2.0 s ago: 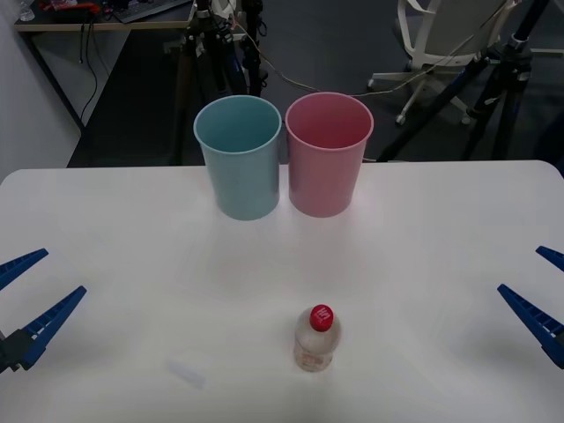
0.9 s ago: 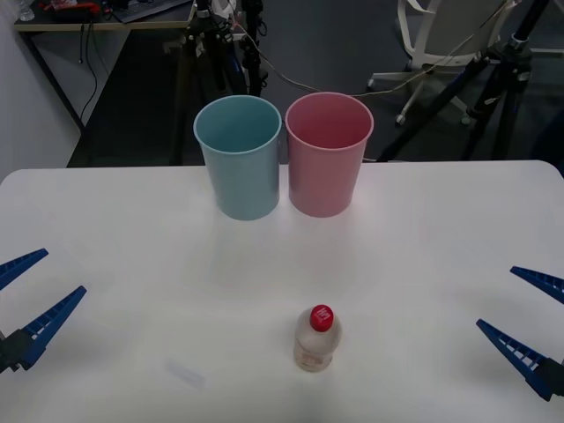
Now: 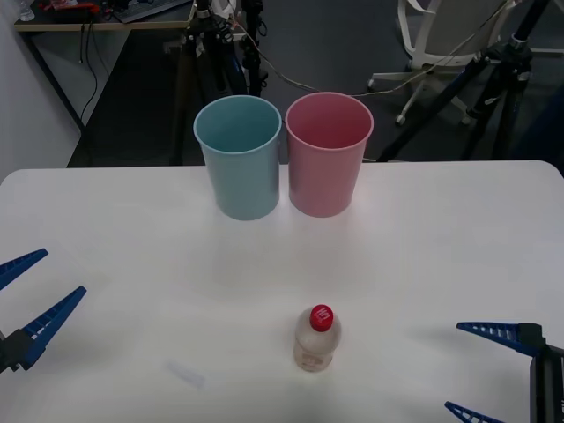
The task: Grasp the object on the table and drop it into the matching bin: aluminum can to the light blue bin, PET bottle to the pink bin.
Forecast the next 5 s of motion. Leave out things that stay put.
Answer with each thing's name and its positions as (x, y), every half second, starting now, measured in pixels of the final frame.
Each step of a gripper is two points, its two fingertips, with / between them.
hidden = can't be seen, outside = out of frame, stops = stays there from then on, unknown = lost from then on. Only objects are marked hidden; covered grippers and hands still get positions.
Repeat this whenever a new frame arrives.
PET bottle with red cap: (316, 339) (316, 339) (316, 339) (316, 339) (316, 339) (316, 339) (316, 339) (321, 335) (334, 334) (365, 322) (405, 295)
robot's right gripper: (454, 402)/(464, 330) (414, 407)/(421, 334) (391, 401)/(400, 331) (353, 387)/(367, 322) (321, 383)/(337, 319) (301, 370)/(319, 310) (288, 359)/(308, 300) (299, 338)/(305, 319) (310, 337)/(314, 323) (345, 324)/(351, 311) (385, 294)/(393, 284)

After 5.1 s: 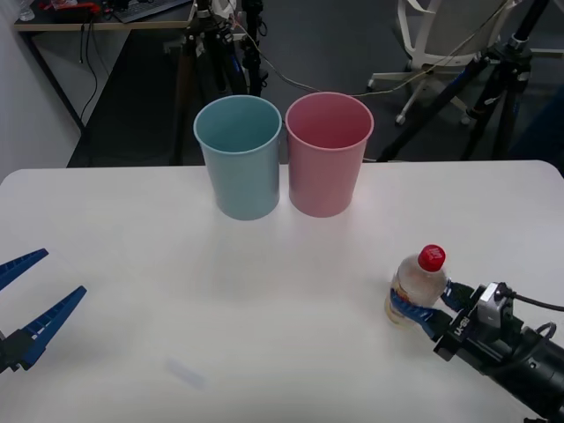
PET bottle with red cap: (415, 287) (448, 268) (470, 240) (487, 187) (492, 126) (453, 84) (385, 56) (357, 52) (337, 53) (335, 52) (327, 127)
robot's right gripper: (397, 284)/(405, 275) (435, 260)/(445, 253) (450, 239)/(461, 231) (463, 189)/(474, 181) (464, 130)/(475, 122) (428, 83)/(439, 77) (364, 54)/(375, 49) (338, 53)/(349, 49) (321, 53)/(332, 50) (320, 55)/(331, 51) (303, 56)/(350, 43)

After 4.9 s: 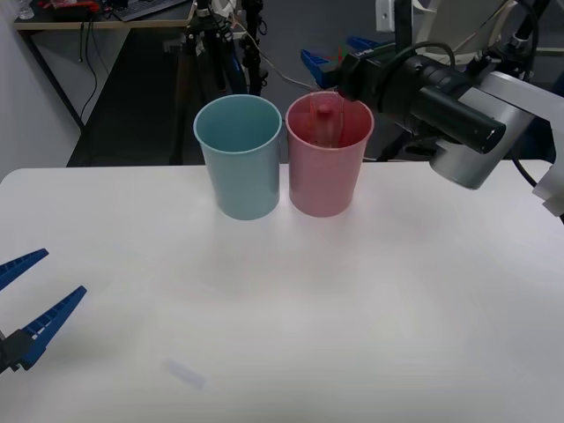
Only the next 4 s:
PET bottle with red cap: (327, 122) (324, 162) (327, 164) (318, 161) stops
robot's right gripper: (305, 55)/(348, 44) (303, 55)/(351, 43) (314, 51)/(362, 38) (341, 68)/(390, 50) (376, 91)/(427, 69) (414, 137)/(458, 116) (426, 201)/(464, 169) (434, 259)/(471, 221) (457, 286)/(498, 249)

